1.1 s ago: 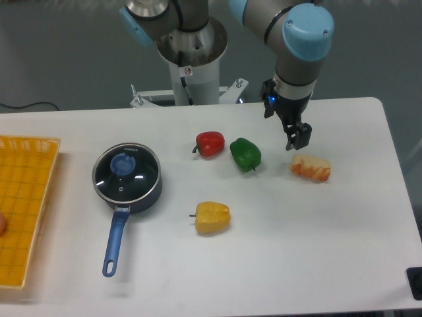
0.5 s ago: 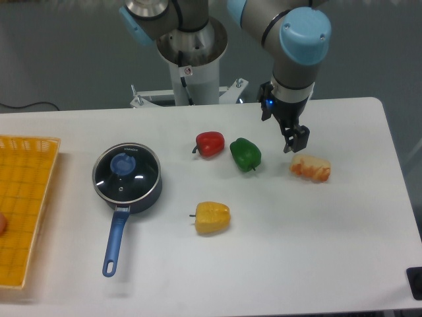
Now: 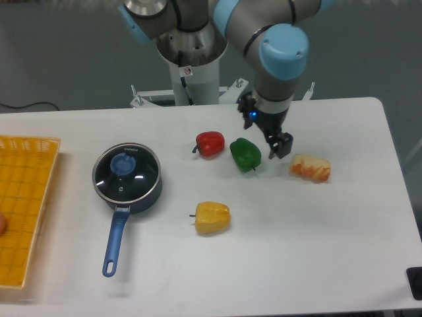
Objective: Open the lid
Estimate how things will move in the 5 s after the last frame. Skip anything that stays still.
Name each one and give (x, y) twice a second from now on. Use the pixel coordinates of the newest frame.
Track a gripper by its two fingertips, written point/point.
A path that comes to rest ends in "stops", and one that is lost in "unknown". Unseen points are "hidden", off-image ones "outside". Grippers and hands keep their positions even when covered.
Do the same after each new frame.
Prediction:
gripper: (277, 160)/(254, 133) (242, 166)/(213, 144) (206, 169)/(175, 152) (162, 188)/(130, 174) (139, 190)/(110, 175) (142, 185)/(114, 169) (143, 180)/(117, 163) (145, 178)/(119, 161) (144, 177)/(123, 163) (142, 178)/(123, 165) (142, 177)/(126, 167)

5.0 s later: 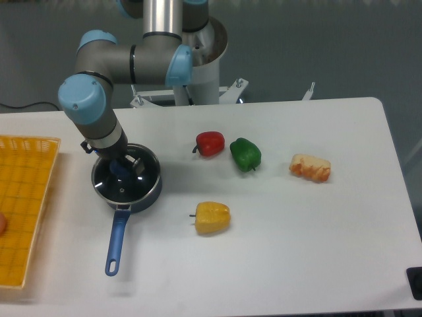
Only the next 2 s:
glass lid with blue knob: (126, 174) (130, 176) (145, 181) (166, 185) (177, 186)
gripper: (142, 177)/(126, 167) (147, 180)/(131, 169) (159, 186)/(142, 174) (183, 190)/(167, 176) (195, 190)/(179, 176)

